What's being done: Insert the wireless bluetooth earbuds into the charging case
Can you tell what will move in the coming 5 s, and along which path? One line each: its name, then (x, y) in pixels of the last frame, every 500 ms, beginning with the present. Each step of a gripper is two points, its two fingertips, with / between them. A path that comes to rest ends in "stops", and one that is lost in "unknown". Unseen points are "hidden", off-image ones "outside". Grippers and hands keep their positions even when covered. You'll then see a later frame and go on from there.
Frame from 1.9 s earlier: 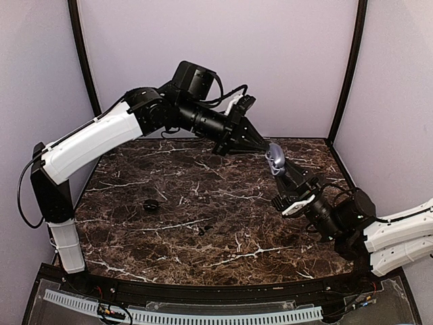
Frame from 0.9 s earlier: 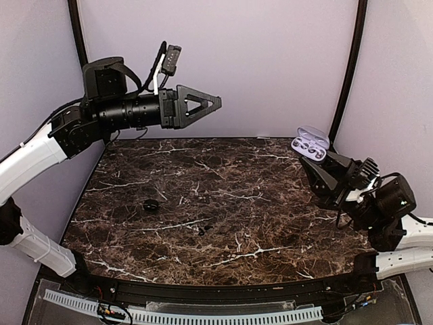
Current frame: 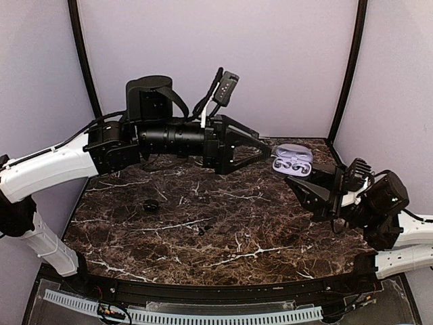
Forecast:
lavender charging case: (293, 160) (293, 160) (296, 158) (291, 162) (283, 167) (282, 167) (281, 163) (274, 159) (263, 156) (260, 177) (257, 196)
robot's left gripper: (259, 137)/(270, 153) (268, 145)/(280, 162) (269, 146)/(281, 163) (267, 141)/(267, 171) (277, 145)/(277, 180) (280, 154)/(281, 184) (267, 147)/(271, 170) (261, 152)/(263, 169) (218, 139)/(229, 149) (170, 165)/(185, 163) (158, 169)/(175, 163)
robot's right gripper: (287, 176)/(291, 163) (287, 177)/(291, 163) (288, 177)/(291, 162) (290, 175)/(292, 162) (278, 183)/(279, 171) (277, 178)/(277, 167) (280, 168)/(281, 159) (273, 173)/(272, 165) (258, 158)/(261, 155) (256, 186)/(260, 185) (256, 195)/(263, 196)

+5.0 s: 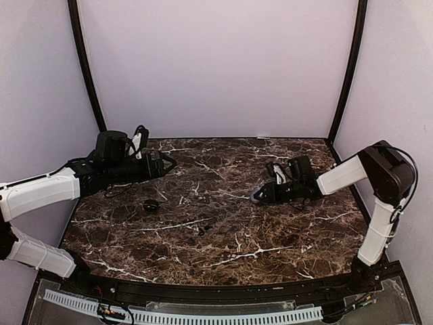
black charging case: (151, 205) (151, 205) (151, 205) hidden hidden hidden (160, 209) (187, 205) (210, 222) (219, 232) (222, 235)
robot's left gripper: (159, 169)/(175, 163) (140, 173)/(161, 163) (128, 203)/(151, 195) (141, 210)/(160, 208) (148, 202)/(161, 202) (148, 203)/(163, 203) (154, 209)/(167, 209) (192, 198)/(199, 198) (214, 220)/(214, 221) (227, 232)/(227, 233) (230, 237)/(230, 239)
robot's right gripper: (256, 196)/(262, 197) (265, 181)/(283, 183) (269, 166)/(287, 167) (267, 166)/(284, 167) (267, 165)/(283, 165) (267, 163)/(283, 163) (264, 166)/(278, 160) (254, 188)/(262, 163) (239, 233)/(238, 198) (229, 250)/(224, 225) (226, 246)/(223, 229)

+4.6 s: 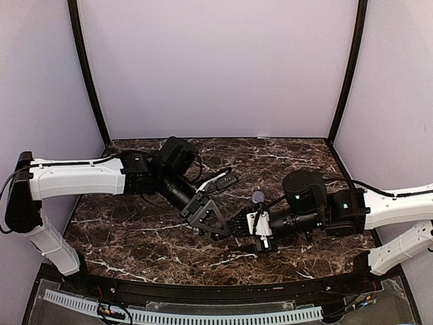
black charging case: (221, 234) (222, 236) (224, 238) (233, 218) (243, 183) (236, 185) (235, 185) (235, 186) (235, 192) (232, 201) (237, 204)
robot's left gripper: (228, 233)/(228, 234) (231, 238)/(231, 240) (233, 234)/(233, 237) (191, 159)/(191, 172) (211, 191)/(211, 216) (230, 181)/(233, 200) (235, 188)/(237, 200) (235, 186)/(237, 202) (235, 193)/(236, 202) (228, 204)/(228, 213) (232, 208)/(233, 217)
robot's right gripper: (228, 250)/(224, 226) (226, 246)/(223, 231) (225, 244)/(224, 236) (236, 216)/(237, 207) (246, 188)/(246, 179) (239, 193)/(238, 185) (239, 194)/(238, 185) (238, 194)/(237, 186) (239, 202)/(237, 182) (242, 210)/(241, 189) (239, 215)/(237, 198)

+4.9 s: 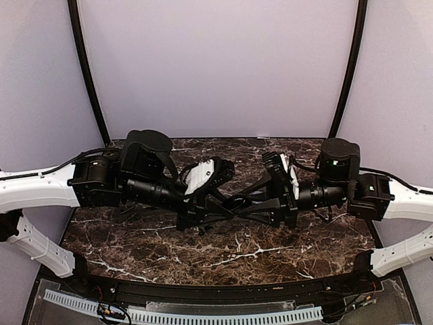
black charging case: (237, 204) (236, 205) (239, 205) (240, 204) (244, 198) (256, 184) (258, 194) (264, 192) stops
robot's left gripper: (232, 208)/(233, 216) (232, 210)/(233, 219) (227, 188)/(232, 225) (224, 177)/(233, 208) (208, 159)/(221, 182) (178, 176)/(199, 184) (192, 218)/(202, 224) (202, 218)/(211, 225) (196, 229)/(205, 236) (200, 230)/(208, 235) (200, 231)/(205, 235)
robot's right gripper: (239, 214)/(238, 197) (239, 213)/(238, 205) (244, 211)/(244, 203) (244, 213)/(244, 205) (247, 212)/(247, 203) (257, 195)/(259, 188) (262, 206)/(263, 199) (267, 203)/(268, 196) stops

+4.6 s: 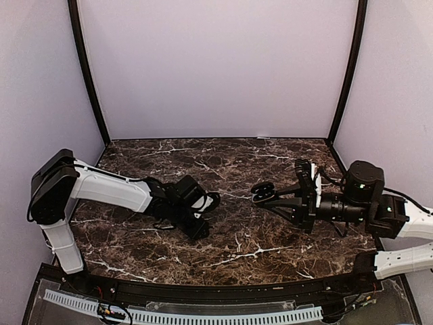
black charging case: (264, 193) (265, 189) (266, 186) (268, 184) (270, 183) (270, 183) (270, 183) (270, 183) (267, 186) (262, 182) (256, 170)
black earbud: hidden hidden (201, 232) hidden hidden hidden hidden hidden hidden (214, 157) (231, 155)
robot's left gripper: (200, 230)/(207, 235) (200, 231)/(204, 235) (202, 217)/(205, 219) (200, 218)/(209, 227) (201, 229)/(204, 241) (202, 228)/(203, 238) (204, 228)/(206, 235) (204, 229)/(205, 234) (209, 203)/(210, 207) (208, 143)/(210, 149) (233, 152)/(235, 158)
robot's right gripper: (266, 204)/(267, 197) (264, 203)/(266, 196) (267, 197)/(269, 191) (268, 193)/(271, 187) (270, 193)/(273, 187) (271, 193)/(274, 187) (271, 194)/(274, 188) (271, 194)/(274, 188) (271, 195)/(274, 189) (261, 191)/(264, 183) (254, 176)/(258, 169)

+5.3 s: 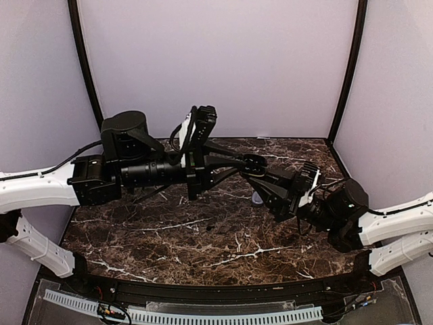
black earbud: (245, 165) (246, 163) (248, 163) (249, 163) (250, 162) (251, 161) (251, 161) (252, 160) (253, 158) (254, 160) (255, 162)
robot's left gripper: (242, 158)/(244, 165) (244, 157)/(246, 164) (246, 156)/(248, 163) (245, 154)/(247, 161) (247, 152)/(250, 159) (246, 151)/(249, 158) (245, 150)/(248, 156) (246, 151)/(250, 157) (249, 149)/(252, 156) stops

